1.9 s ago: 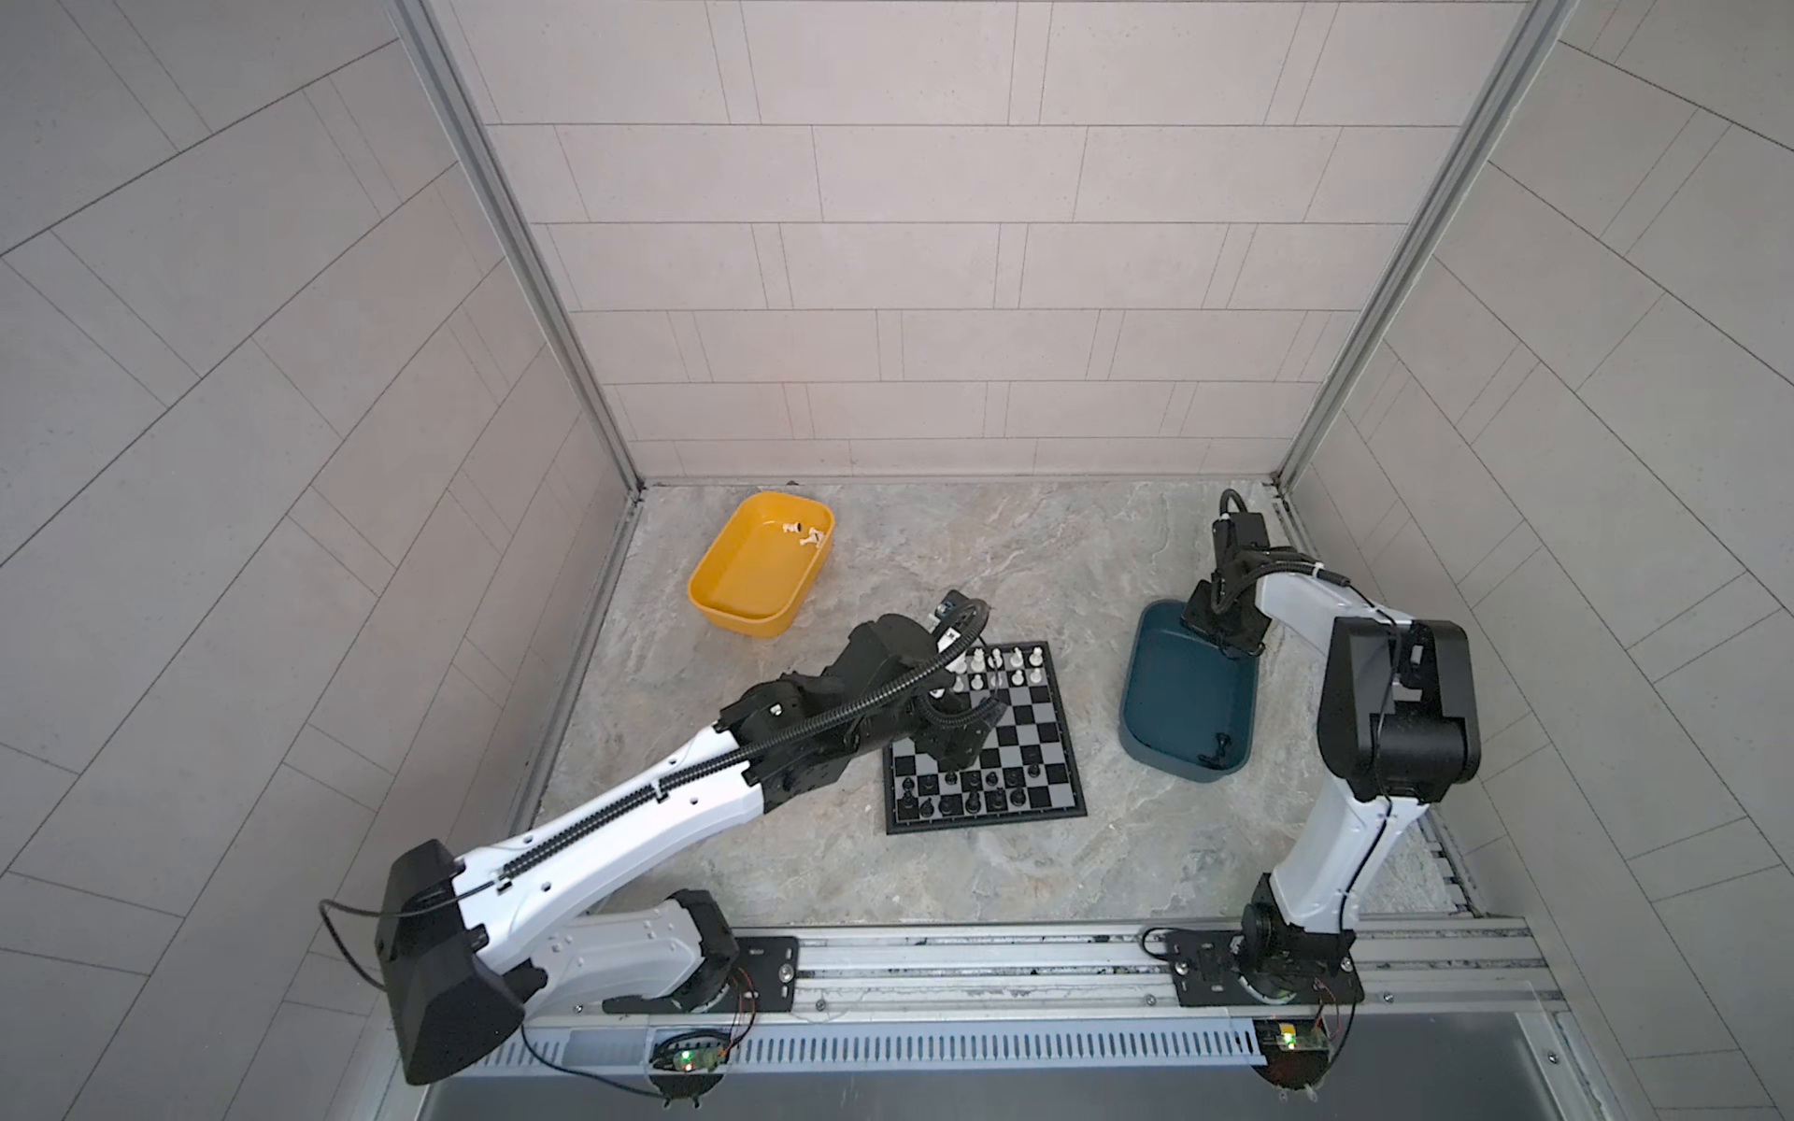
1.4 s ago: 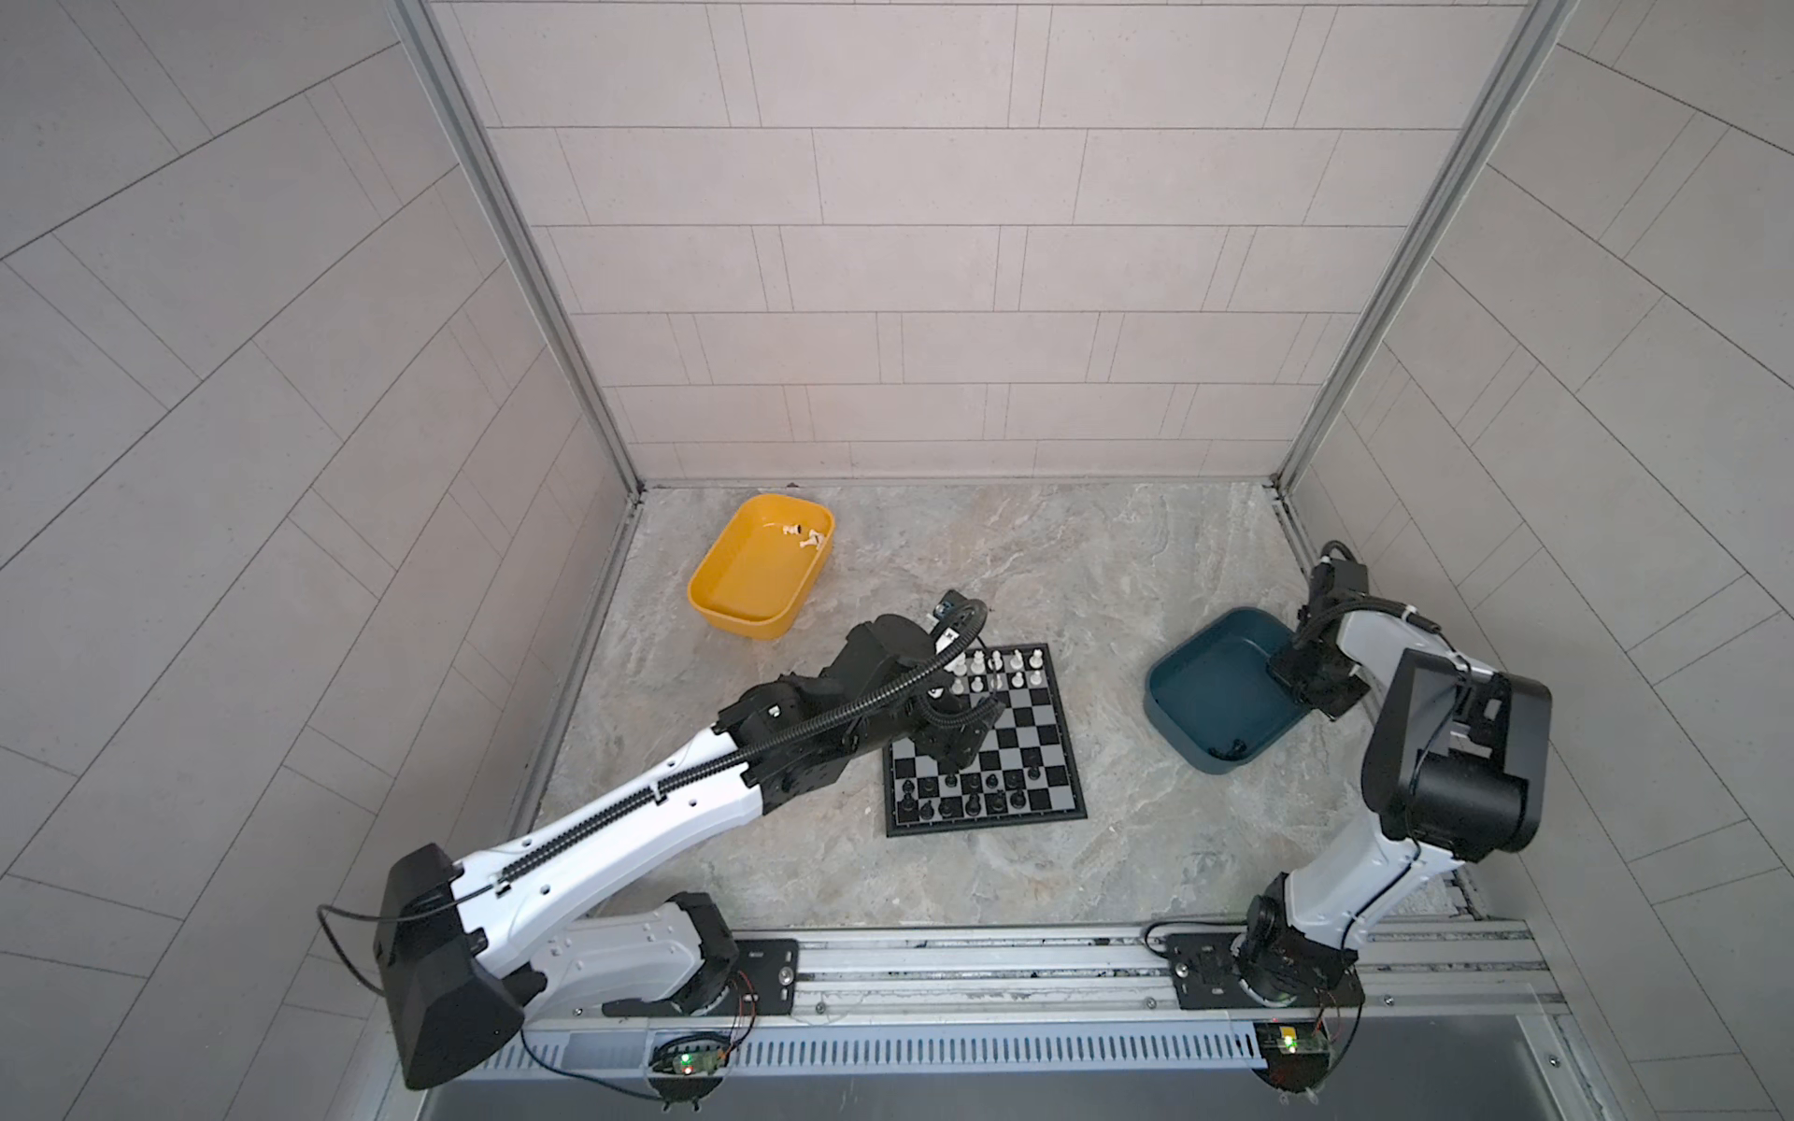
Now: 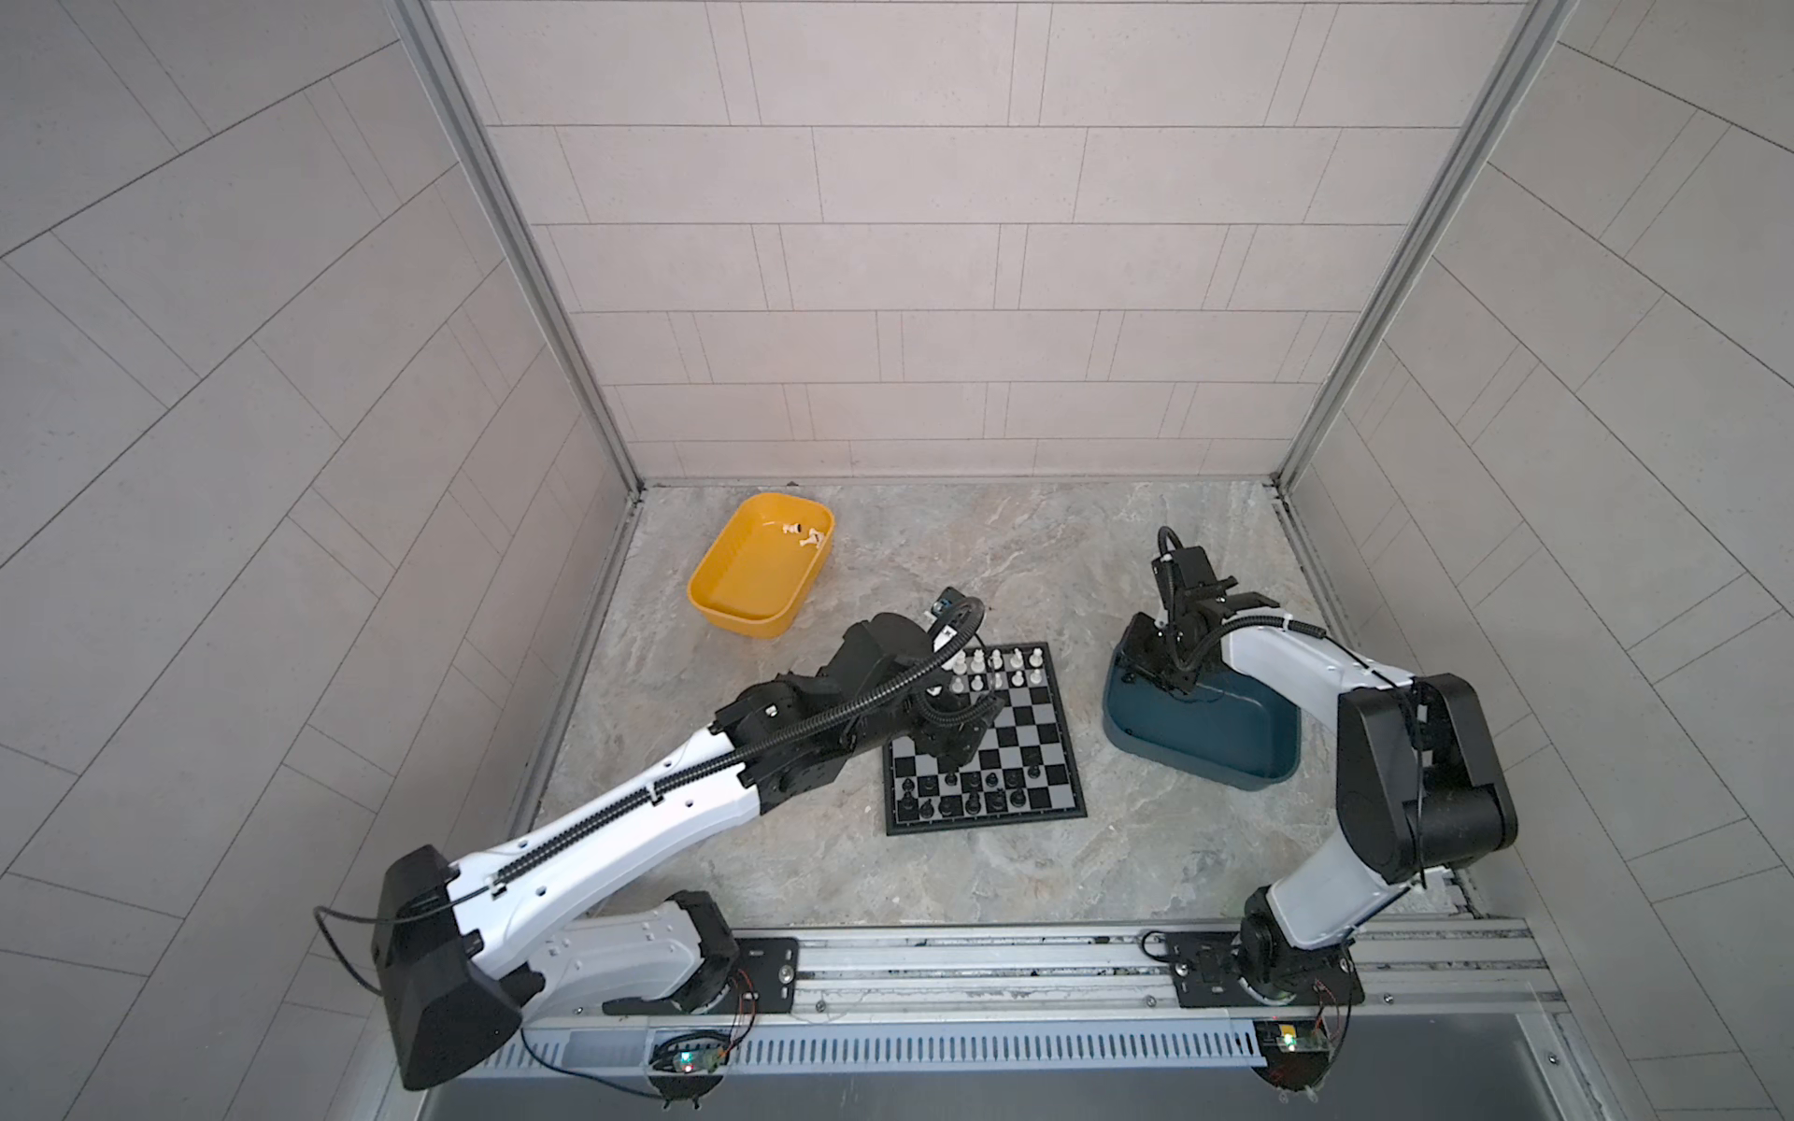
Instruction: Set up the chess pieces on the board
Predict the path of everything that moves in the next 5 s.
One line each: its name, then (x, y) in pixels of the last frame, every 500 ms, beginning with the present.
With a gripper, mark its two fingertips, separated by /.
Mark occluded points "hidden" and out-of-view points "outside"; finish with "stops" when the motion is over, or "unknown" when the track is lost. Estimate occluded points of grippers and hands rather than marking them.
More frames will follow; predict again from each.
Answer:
black chess piece: (1130, 675) (1130, 675) (1131, 675) (1132, 674) (1135, 680) (1138, 692) (1137, 690) (1136, 678) (1138, 655) (1140, 632) (1127, 619)
left gripper: (981, 729)/(1004, 698) (988, 730)/(1010, 702) (990, 731)/(1012, 703) (991, 731)/(1013, 705) (992, 731)/(1015, 706) (992, 731)/(1015, 706) (992, 731)/(1015, 706) (1013, 724)/(1034, 697) (1063, 704)/(1081, 675) (1114, 685)/(1129, 652) (1130, 653)/(1135, 622)
right gripper: (1121, 653)/(1132, 670) (1125, 652)/(1136, 674) (1118, 656)/(1132, 675) (1118, 655)/(1132, 674) (1123, 665)/(1137, 684) (1131, 685)/(1143, 700) (1132, 684)/(1140, 696) (1134, 672)/(1139, 683) (1138, 649)/(1143, 659) (1143, 627)/(1146, 635) (1130, 608)/(1132, 622)

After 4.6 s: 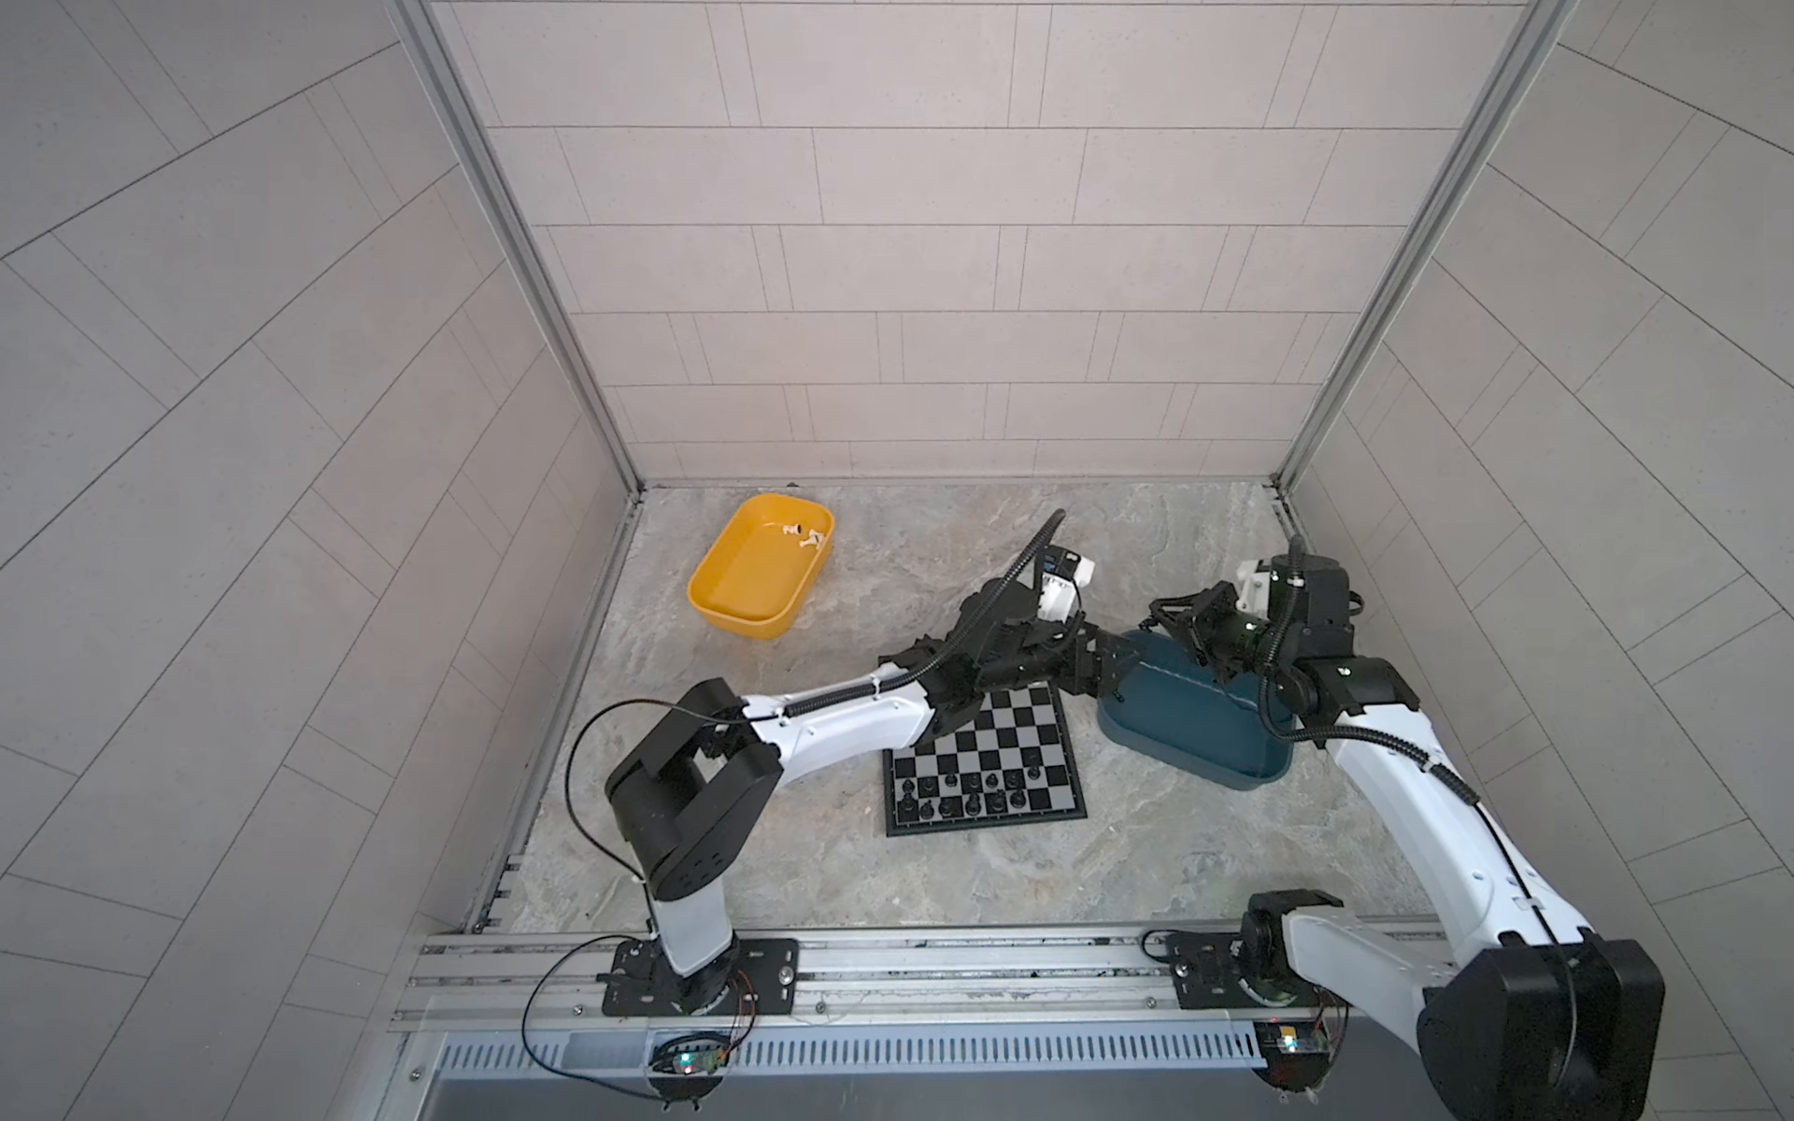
black chess piece: (1141, 628) (1126, 618) (1124, 614) (1124, 614) (1076, 682) (1029, 755) (1033, 772) (1036, 789) stops
left gripper: (1124, 681)/(1138, 647) (1129, 647)/(1134, 620) (1124, 624)/(1130, 611) (1124, 622)/(1130, 611) (1074, 687)/(1082, 680) (1024, 754)/(1035, 752) (1027, 770)/(1040, 769) (1030, 787)/(1044, 786) stops
right gripper: (1144, 622)/(1147, 631) (1129, 606)/(1132, 621) (1126, 599)/(1130, 617) (1124, 594)/(1132, 621) (1134, 608)/(1144, 636) (1145, 625)/(1156, 653) (1154, 636)/(1163, 666) (1163, 648)/(1169, 679) stops

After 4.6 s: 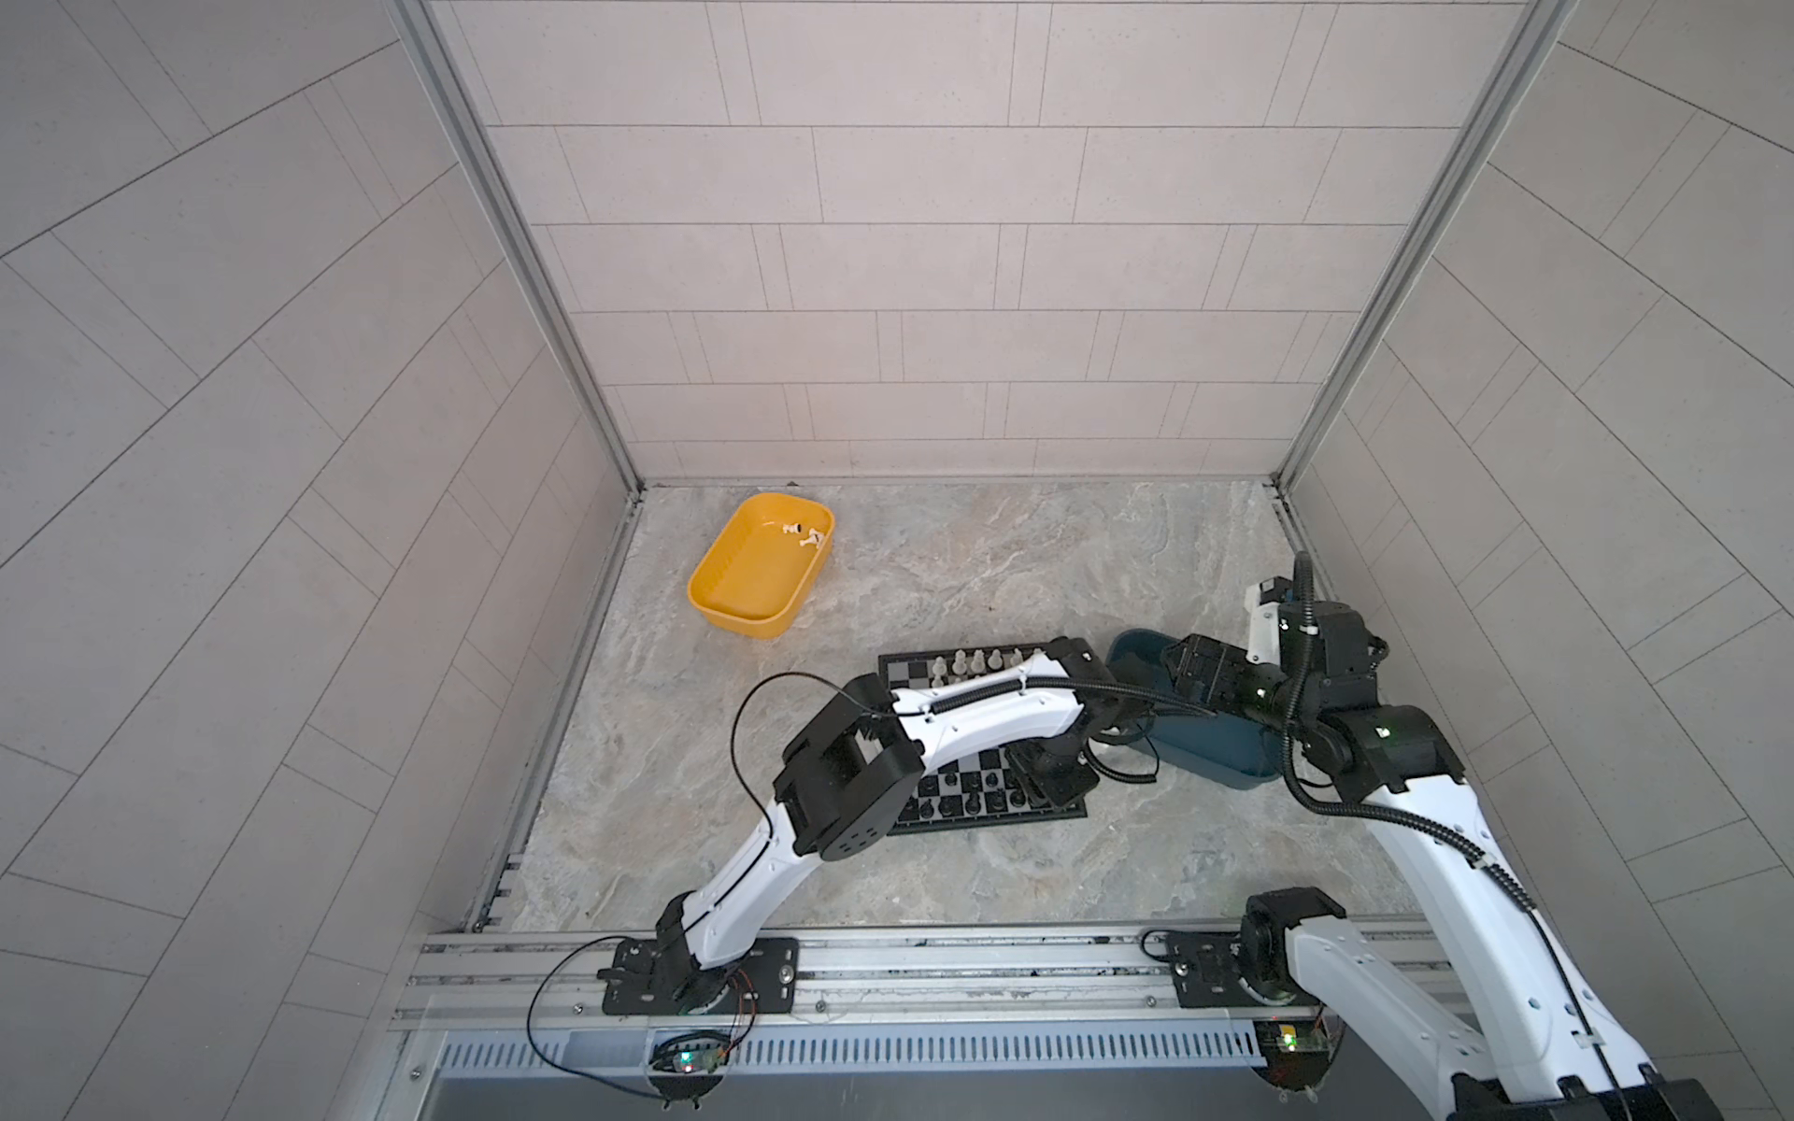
black chess piece: (1138, 664) (1138, 664) (1138, 664) (1143, 659) (1153, 651) (1161, 651) (1169, 652) stops
black chess pawn: hidden hidden hidden (1115, 689) (1119, 680) (1135, 672) (1151, 664) stops
left gripper: (1032, 799)/(1046, 796) (1028, 797)/(1049, 796) (1023, 777)/(1047, 773) (996, 743)/(1020, 724) (965, 734)/(990, 700) stops
right gripper: (1166, 653)/(1172, 684) (1166, 653)/(1172, 684) (1175, 648)/(1181, 678) (1169, 637)/(1177, 661) (1144, 639)/(1155, 656) (1151, 659)/(1164, 676) (1159, 680)/(1172, 697) (1164, 684)/(1178, 701) (1167, 663)/(1180, 682) (1170, 643)/(1182, 662) (1172, 631)/(1183, 649)

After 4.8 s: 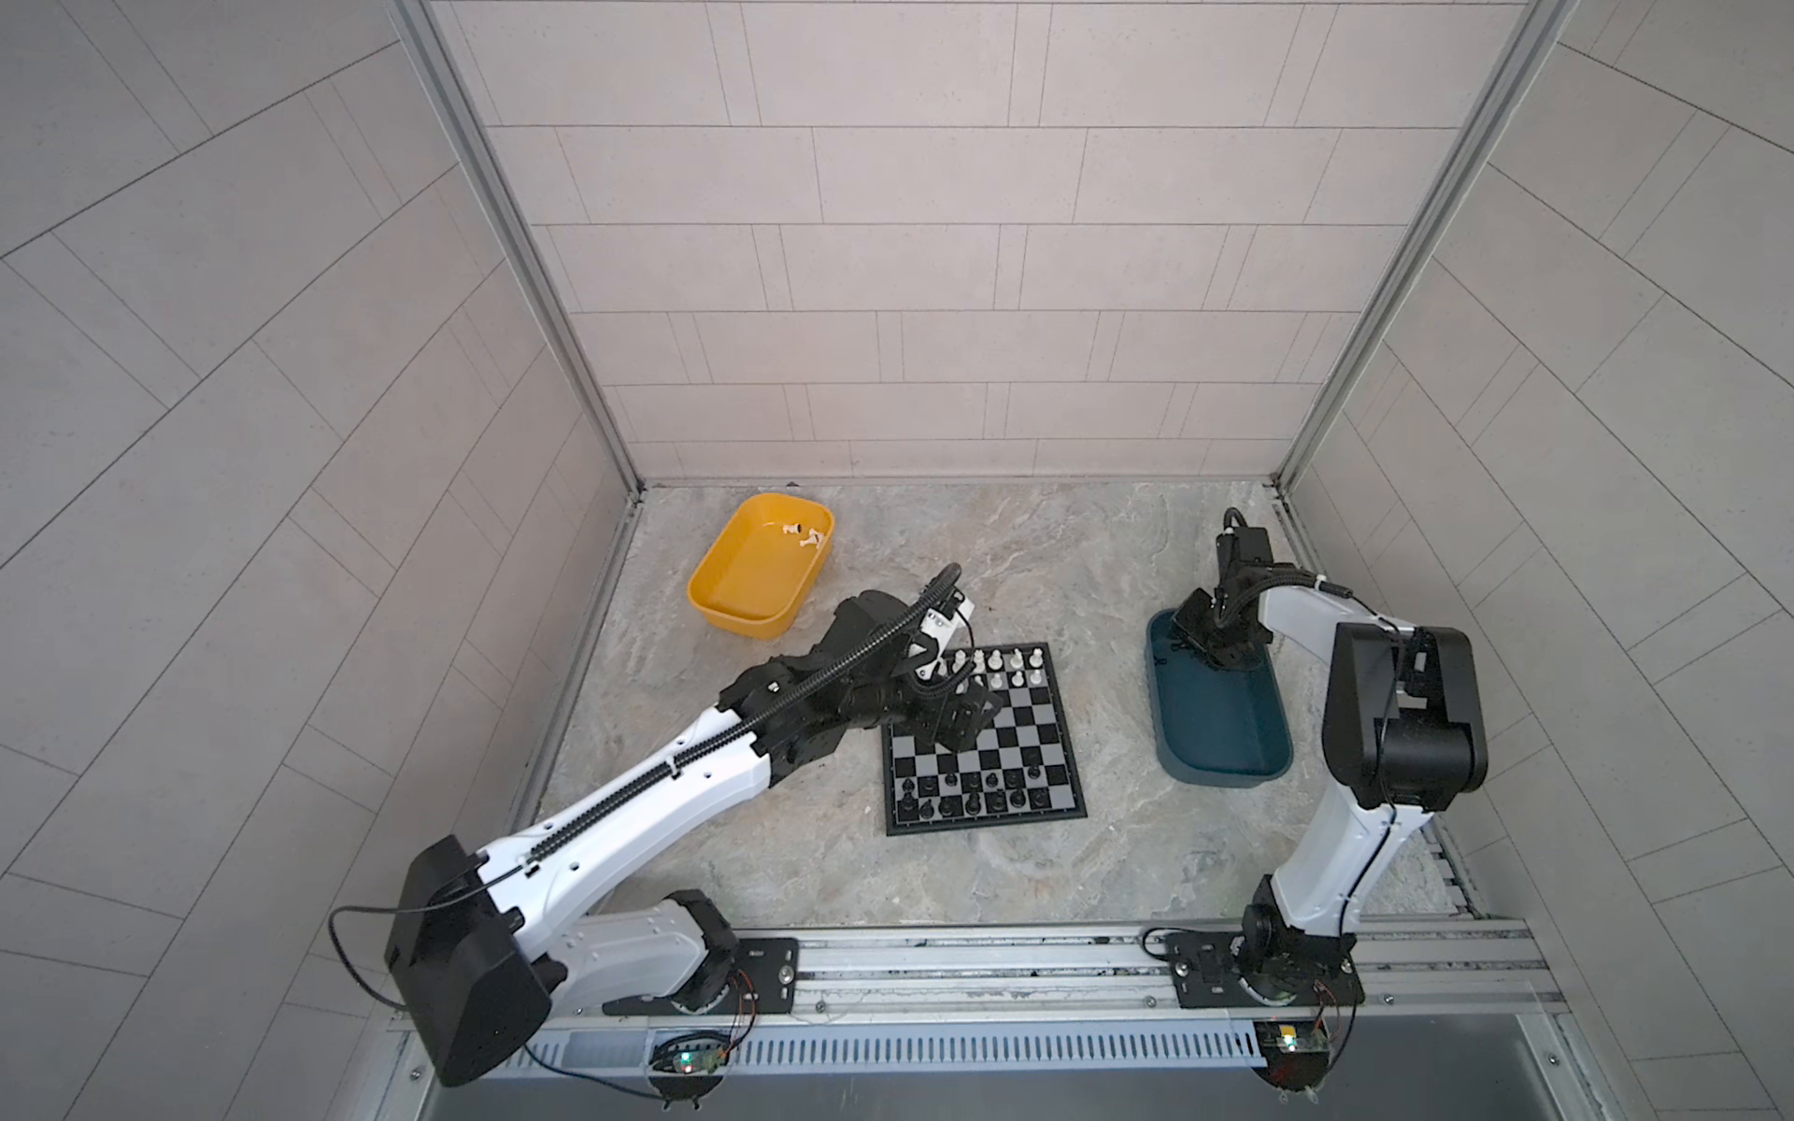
black chess piece: (1177, 647) (1177, 643) (1177, 639) (1177, 636) (1174, 635) (1172, 634) (1130, 636) (1127, 628) (1127, 625) (1103, 681) (1080, 737)
left gripper: (973, 731)/(995, 701) (973, 730)/(994, 700) (973, 729)/(993, 699) (977, 727)/(996, 696) (998, 717)/(1018, 688) (1019, 708)/(1039, 680) (1104, 650)/(1110, 639) (1124, 639)/(1127, 625) (1124, 631)/(1130, 622) (1100, 685)/(1108, 679) (1075, 739)/(1087, 736)
right gripper: (1172, 631)/(1183, 650) (1173, 631)/(1183, 647) (1174, 631)/(1183, 644) (1175, 630)/(1182, 642) (1175, 629)/(1180, 640) (1175, 628)/(1178, 639) (1132, 631)/(1135, 642) (1127, 622)/(1130, 633) (1124, 617)/(1130, 631) (1143, 622)/(1150, 643) (1161, 628)/(1171, 655)

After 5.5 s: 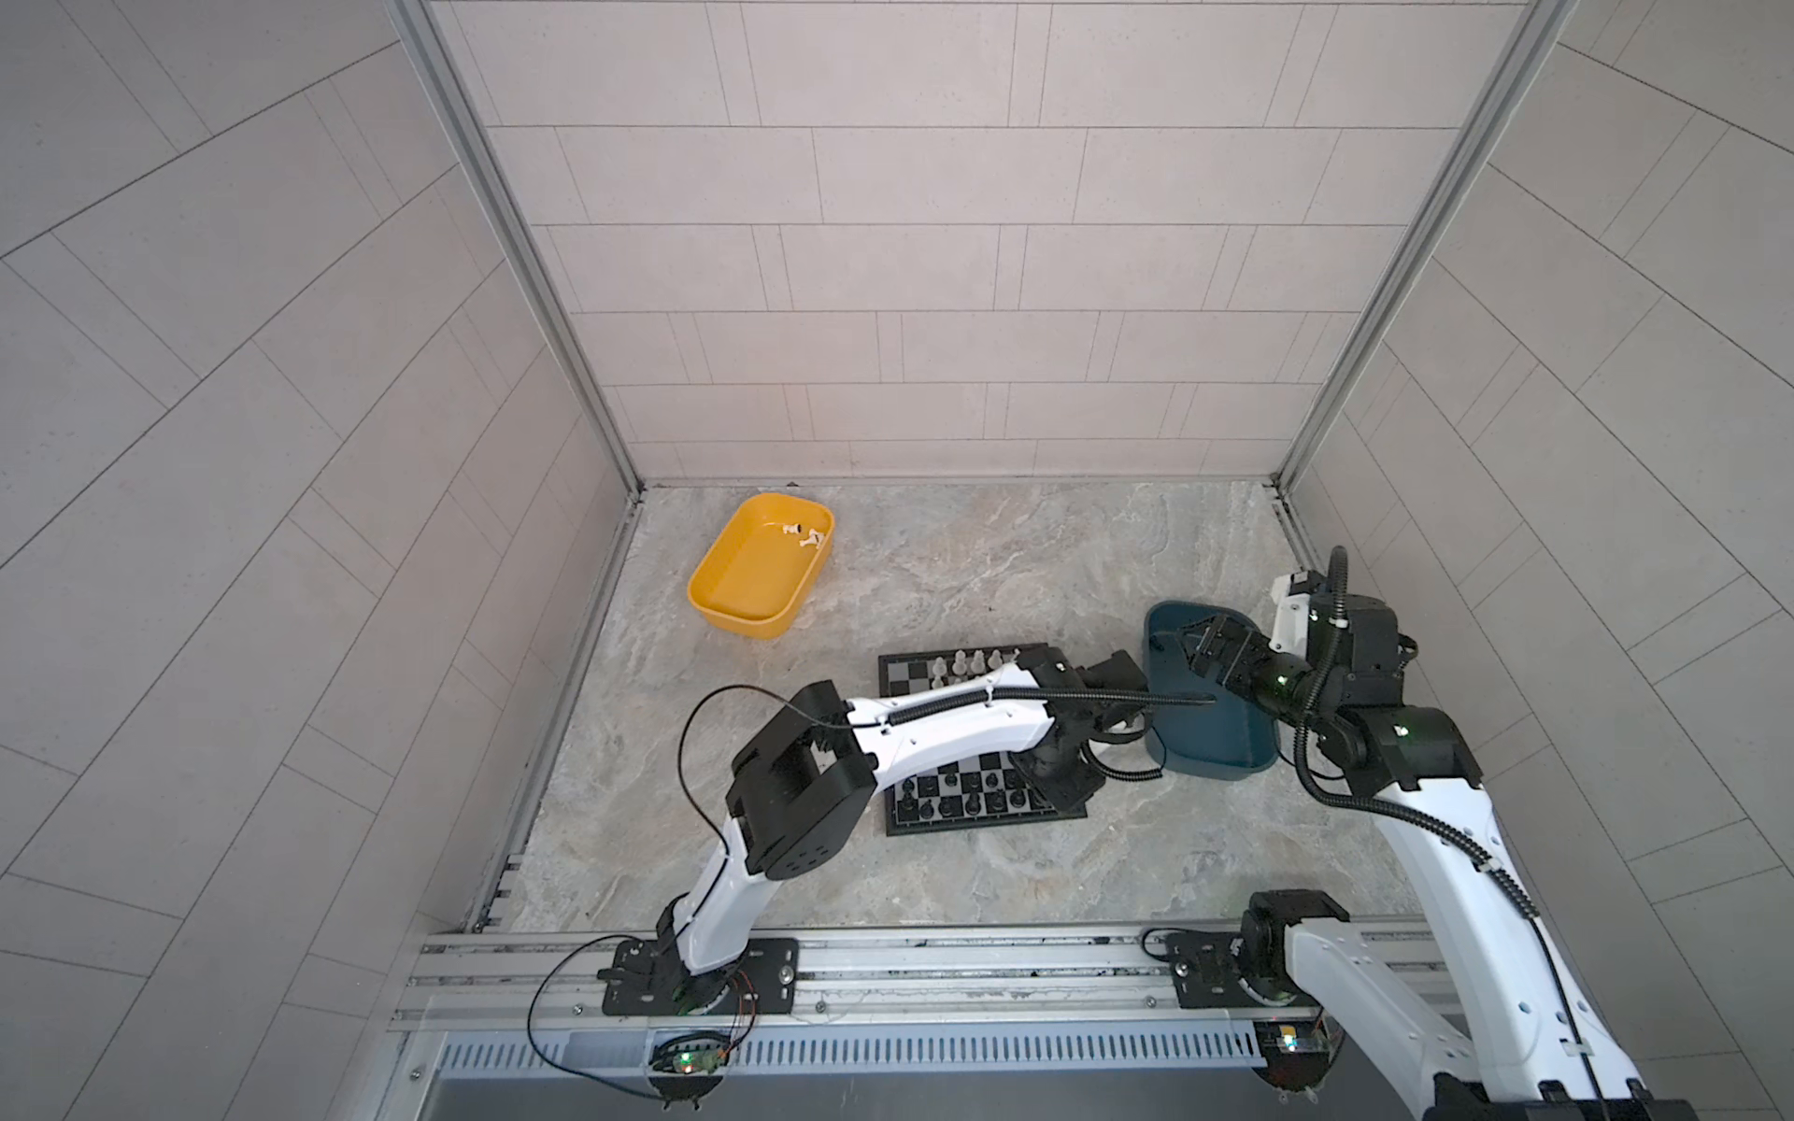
black chess pawn: (1158, 645) (1158, 645) (1158, 645) (1158, 645) (1158, 645) (1158, 644) (1161, 642) (1161, 642) (1155, 635) (1142, 627) (1129, 620)
left gripper: (1051, 793)/(1065, 793) (1051, 799)/(1066, 796) (1051, 799)/(1070, 796) (1039, 768)/(1062, 762) (989, 719)/(1013, 700) (940, 712)/(963, 681) (936, 712)/(959, 681) (948, 705)/(972, 676) (1018, 679)/(1037, 656) (1090, 659)/(1101, 639) (1129, 649)/(1137, 627)
right gripper: (1180, 633)/(1191, 667) (1180, 636)/(1191, 670) (1180, 636)/(1191, 670) (1183, 641)/(1194, 671) (1176, 638)/(1186, 661) (1156, 627)/(1167, 645) (1152, 631)/(1163, 645) (1157, 633)/(1165, 645) (1156, 628)/(1161, 640) (1144, 620)/(1147, 631) (1129, 612)/(1132, 623)

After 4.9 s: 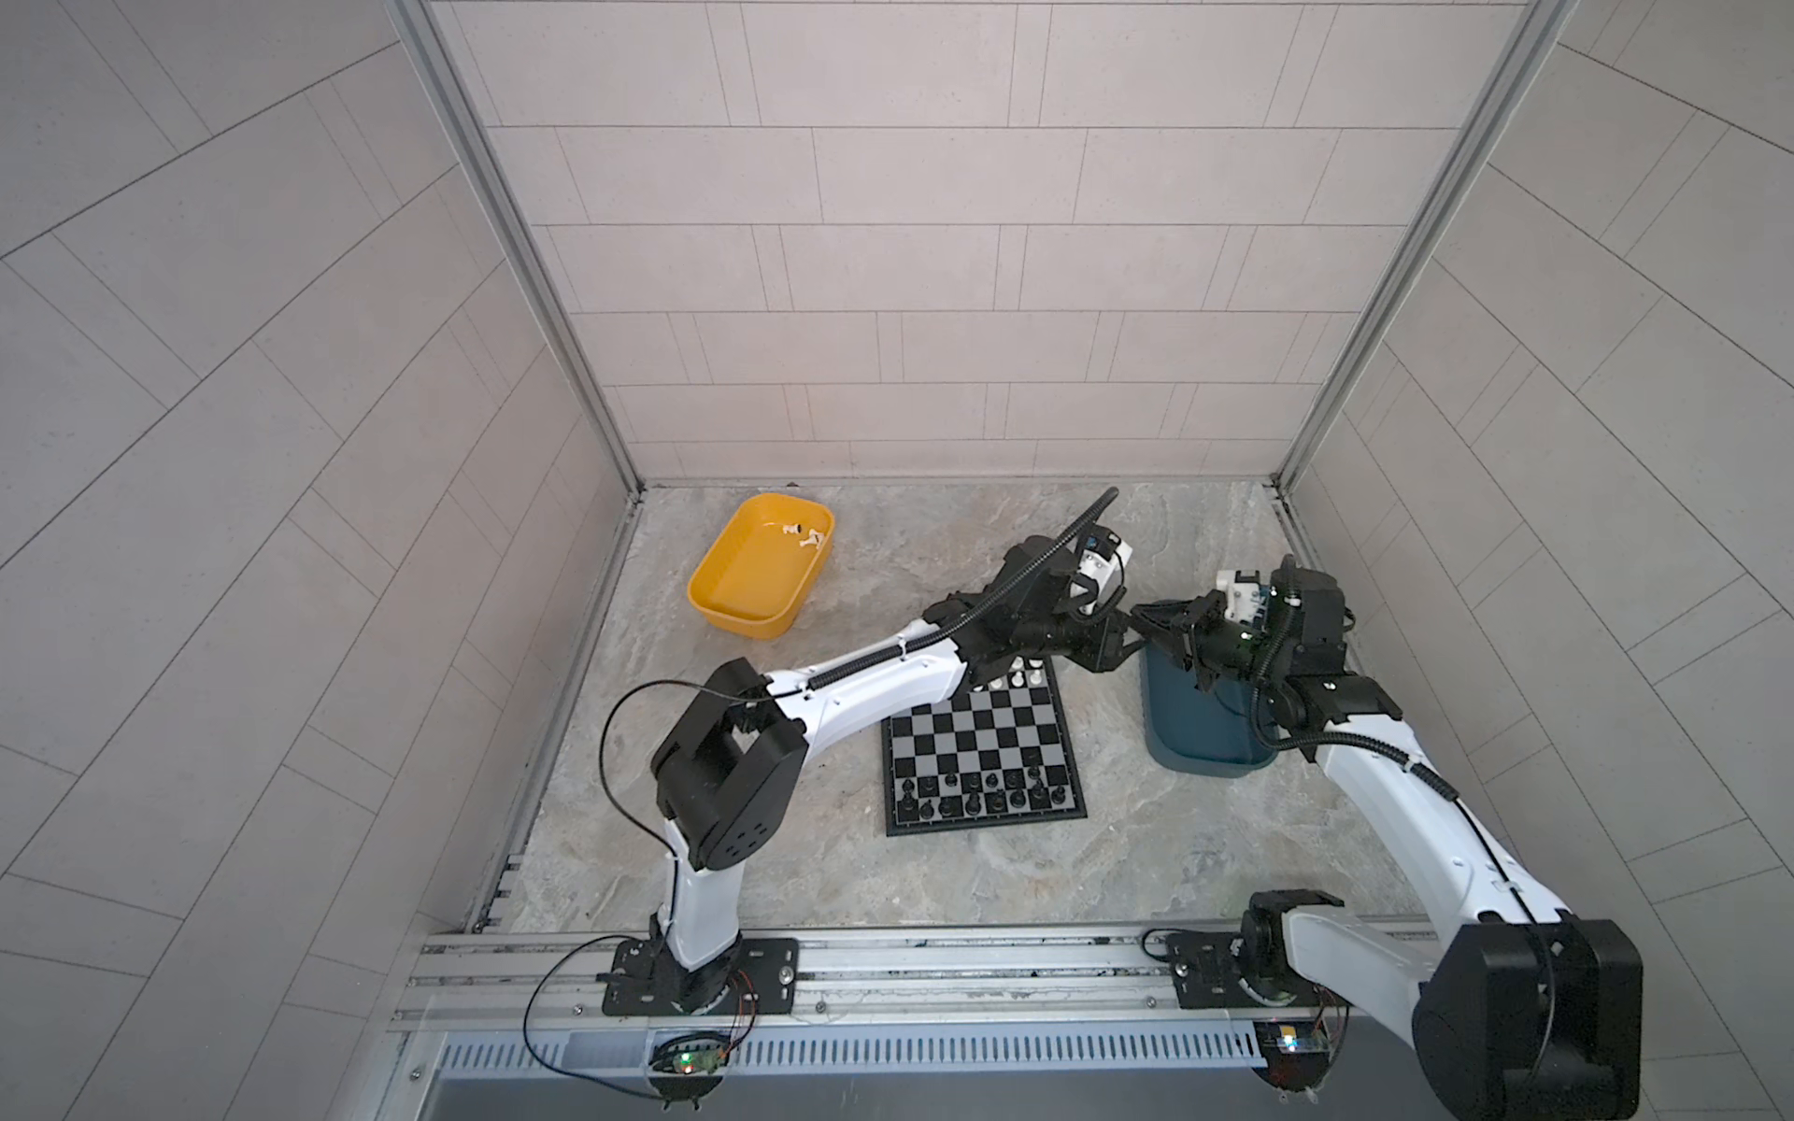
black chess pawn: (1130, 622) (1127, 614) (1127, 614) (1125, 614) (1099, 639) (1057, 681) (1060, 739) (1054, 771) stops
left gripper: (1130, 653)/(1138, 631) (1127, 633)/(1132, 614) (1127, 625)/(1130, 611) (1123, 623)/(1128, 611) (1095, 646)/(1103, 636) (1052, 684)/(1062, 678) (1054, 742)/(1067, 736) (1048, 771)/(1062, 769) (1047, 773)/(1065, 771) (1046, 773)/(1068, 771) (1054, 759)/(1076, 754)
right gripper: (1130, 614)/(1132, 625) (1127, 605)/(1130, 617) (1127, 605)/(1130, 617) (1121, 604)/(1128, 621) (1118, 597)/(1130, 621) (1118, 588)/(1134, 620) (1154, 631)/(1164, 662) (1172, 659)/(1183, 692) stops

